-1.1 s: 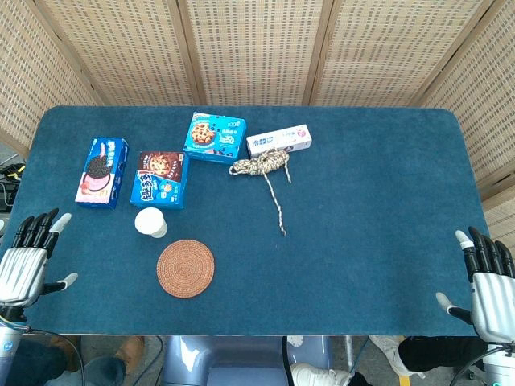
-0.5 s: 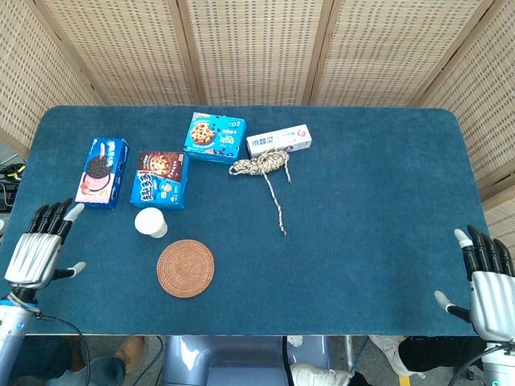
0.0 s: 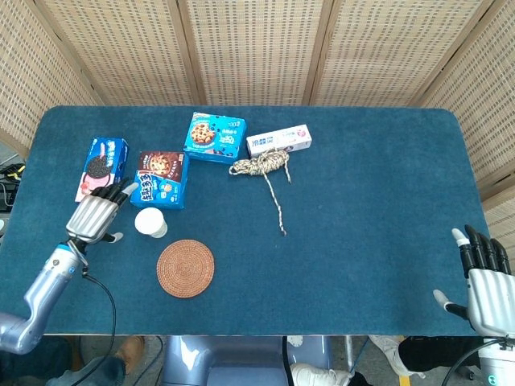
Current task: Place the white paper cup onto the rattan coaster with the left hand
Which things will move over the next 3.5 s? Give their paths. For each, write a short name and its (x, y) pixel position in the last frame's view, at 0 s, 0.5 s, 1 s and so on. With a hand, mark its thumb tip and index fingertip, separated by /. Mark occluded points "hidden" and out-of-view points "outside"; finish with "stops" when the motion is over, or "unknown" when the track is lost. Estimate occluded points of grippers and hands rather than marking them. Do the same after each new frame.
white paper cup: (150, 223) (150, 223) (146, 222) (154, 247) (172, 265) (178, 266) stops
left robot hand: (121, 235)/(136, 185) (145, 239)/(164, 199) (143, 236)/(155, 206) (147, 262)/(167, 232) (165, 280)/(186, 251) (171, 281)/(196, 248) (168, 277)/(199, 236) (124, 264)/(139, 212)

